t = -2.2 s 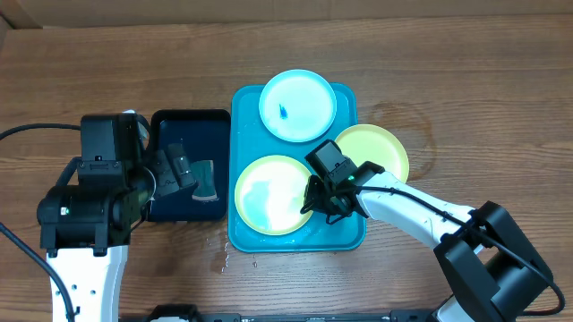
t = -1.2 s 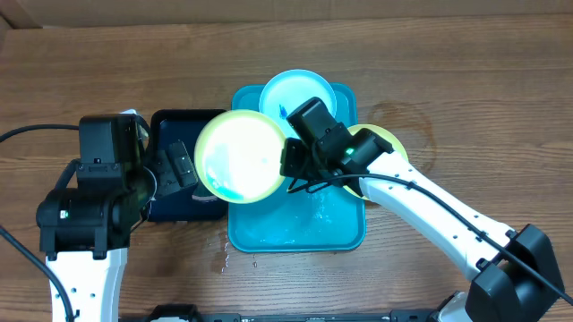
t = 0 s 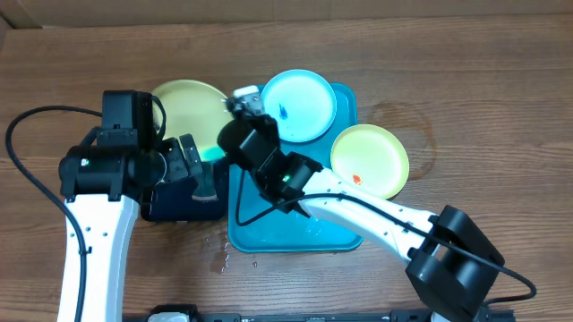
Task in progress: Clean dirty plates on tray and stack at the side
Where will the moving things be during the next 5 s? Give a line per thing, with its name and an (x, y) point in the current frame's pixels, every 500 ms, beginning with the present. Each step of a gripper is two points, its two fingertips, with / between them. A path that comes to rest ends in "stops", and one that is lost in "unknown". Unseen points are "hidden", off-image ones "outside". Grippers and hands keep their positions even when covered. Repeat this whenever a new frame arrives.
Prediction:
wet yellow-green plate: (189, 121) (156, 98) (148, 79) (132, 73) (130, 71) (138, 69) (180, 98) (277, 85) (408, 87) (462, 125) (458, 148)
robot's right gripper: (239, 118)/(239, 118) (211, 86)/(211, 86) (199, 66)/(199, 66) (184, 62)/(184, 62) (184, 61)/(184, 61) (191, 61)/(192, 61) (239, 109)/(239, 109) (312, 84)/(313, 84) (465, 110)/(466, 110) (508, 157)/(509, 157) (491, 170)/(500, 180)

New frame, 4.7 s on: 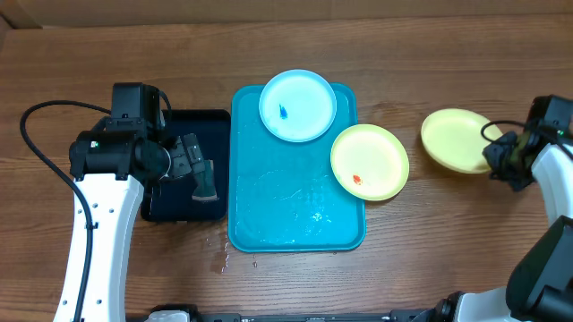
wet yellow-green plate: (463, 141) (454, 153) stops
yellow-green plate with red stain: (370, 162) (370, 162) (370, 162) (370, 162) (370, 162) (368, 163) (340, 178) (312, 192) (309, 193) stops
robot's right gripper: (500, 169)/(501, 169) (479, 165)/(497, 184) (411, 151)/(432, 160) (337, 178)/(357, 175) (328, 171)/(346, 166) (329, 176)/(339, 174) (314, 180)/(314, 180) (273, 197)/(273, 197) (264, 190)/(273, 189) (321, 177)/(354, 176) (330, 177)/(348, 174)

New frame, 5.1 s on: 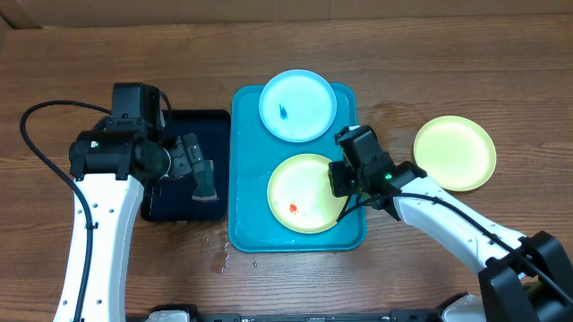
yellow-green plate with red stain: (307, 193) (307, 193) (306, 193) (301, 192) (291, 190) (288, 190) (288, 191) stops
robot's left gripper: (147, 176)/(194, 159) (147, 176)/(194, 159) (147, 176)/(194, 159) (147, 176)/(194, 159) (147, 176)/(194, 159) (147, 176)/(194, 159) (147, 176)/(194, 159) (147, 176)/(194, 159) (147, 176)/(194, 159) (155, 167)/(201, 150) (172, 170)/(198, 161)
robot's right gripper: (332, 178)/(349, 175) (340, 185)/(355, 182) (347, 197)/(357, 195) (326, 199)/(332, 200) (323, 187)/(342, 191) (325, 190)/(335, 192) (326, 205)/(329, 207) (322, 187)/(337, 189) (326, 190)/(334, 191) (326, 196)/(328, 196) (324, 196)/(329, 197)

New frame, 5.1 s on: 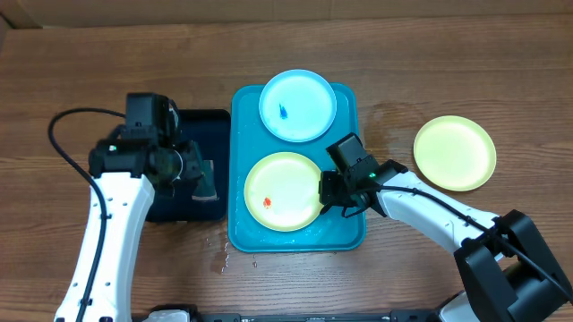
green sponge: (203, 181) (203, 181) (203, 181) (203, 181) (203, 181) (203, 180) (200, 178) (191, 158) (189, 153) stops
robot's left gripper: (176, 172)/(199, 164) (180, 179)/(205, 171) (185, 181)/(207, 174) (190, 190)/(209, 184) (195, 183)/(209, 179) (198, 183)/(209, 180) (202, 181)/(202, 181) (188, 148)/(188, 148) stops

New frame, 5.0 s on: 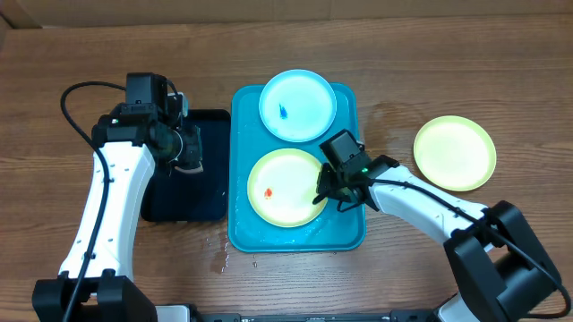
green sponge: (190, 153) (198, 151) (228, 152) (264, 162) (263, 173) (263, 173) (261, 179) (263, 182) (273, 189) (271, 191) (265, 191)
robot's left gripper: (189, 151)/(189, 151) (194, 151)/(194, 151) (232, 149)/(232, 149) (264, 161)/(264, 161) (262, 173)/(262, 173) (262, 172)/(262, 172) (261, 181)/(261, 181) (260, 185)/(261, 185) (272, 189)/(272, 189) (286, 164)/(286, 164) (258, 185)/(258, 185)
robot's right gripper: (329, 189)/(331, 190) (328, 193)/(328, 193) (325, 200)/(327, 201) (320, 199)/(331, 202) (318, 197)/(330, 200) (324, 198)/(325, 198) (324, 198)/(324, 198) (324, 198)/(324, 198) (326, 197)/(326, 197) (322, 198)/(322, 198) (318, 200)/(319, 200)

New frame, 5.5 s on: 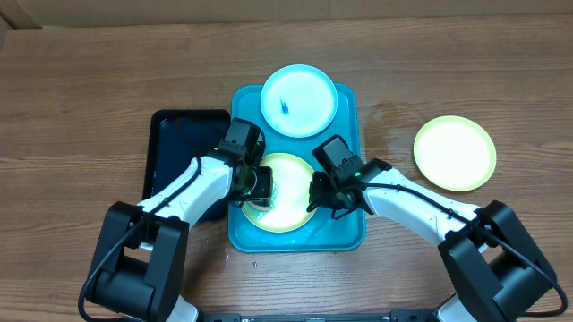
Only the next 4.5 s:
green sponge: (260, 191) (286, 191) (263, 174) (255, 195) (273, 177) (276, 173) (265, 183) (266, 189) stops
robot's left gripper: (264, 193)/(265, 193) (289, 192)/(289, 192) (265, 172)/(266, 172) (259, 194)/(260, 194) (295, 195)/(295, 195) (271, 171)/(271, 171) (260, 184)/(273, 185) (260, 193)/(273, 194) (262, 197)/(263, 197) (260, 180)/(270, 181)

